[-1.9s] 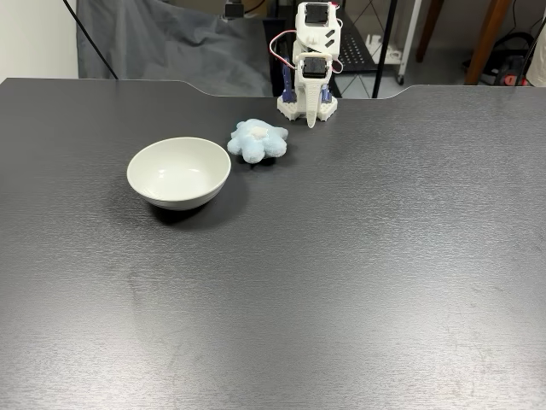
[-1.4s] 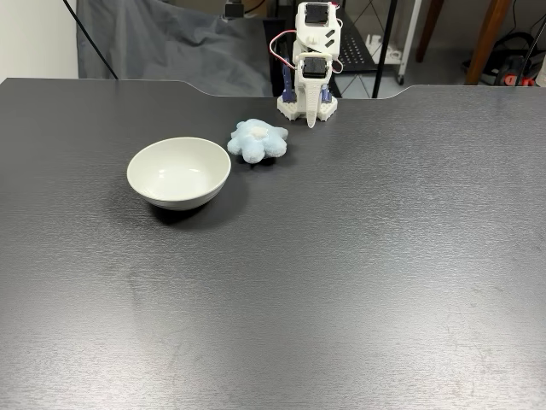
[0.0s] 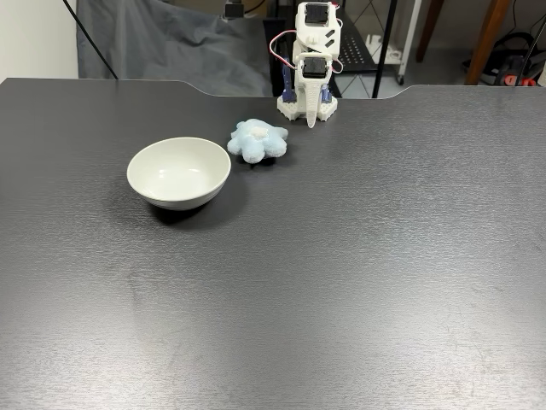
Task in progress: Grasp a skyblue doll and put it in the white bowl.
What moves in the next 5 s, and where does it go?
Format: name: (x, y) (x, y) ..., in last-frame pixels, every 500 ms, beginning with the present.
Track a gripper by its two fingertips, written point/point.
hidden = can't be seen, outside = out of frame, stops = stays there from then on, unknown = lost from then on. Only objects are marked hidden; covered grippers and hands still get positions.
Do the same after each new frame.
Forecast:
gripper: (310, 128)/(310, 128) (310, 128)/(310, 128) (310, 128)/(310, 128) (313, 104)/(313, 104) (312, 47)/(312, 47) (293, 27)/(293, 27) (251, 52)/(251, 52) (255, 86)/(255, 86) (263, 98)/(263, 98) (263, 100)/(263, 100) (263, 99)/(283, 123)

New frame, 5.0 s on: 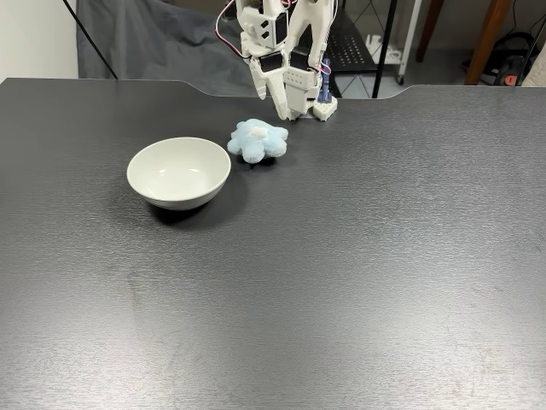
sky-blue plush doll: (258, 141) (258, 141) (258, 141) (258, 141) (258, 141) (258, 141) (257, 141) (255, 142) (252, 145) (248, 138) (245, 124)
gripper: (263, 99)/(283, 123) (262, 97)/(298, 121) (253, 94)/(291, 114) (243, 114)/(280, 136) (233, 116)/(266, 139) (241, 120)/(277, 140) (245, 122)/(282, 142) (248, 131)/(284, 151) (239, 140)/(275, 161) (237, 143)/(252, 152) (227, 132)/(239, 140)

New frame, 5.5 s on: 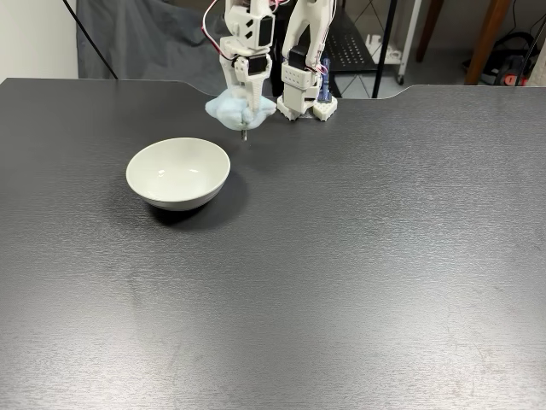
sky-blue plush doll: (241, 110) (231, 108) (219, 117) (205, 132) (187, 141) (177, 145) (182, 152) (183, 155) (185, 158) (179, 154) (171, 148)
gripper: (237, 112)/(249, 120) (228, 111)/(241, 119) (216, 121)/(228, 129) (201, 140)/(213, 148) (183, 144)/(190, 154) (172, 148)/(178, 157) (184, 157)/(199, 175) (184, 156)/(201, 176) (184, 156)/(201, 176) (166, 145)/(179, 165) (166, 145)/(185, 166)

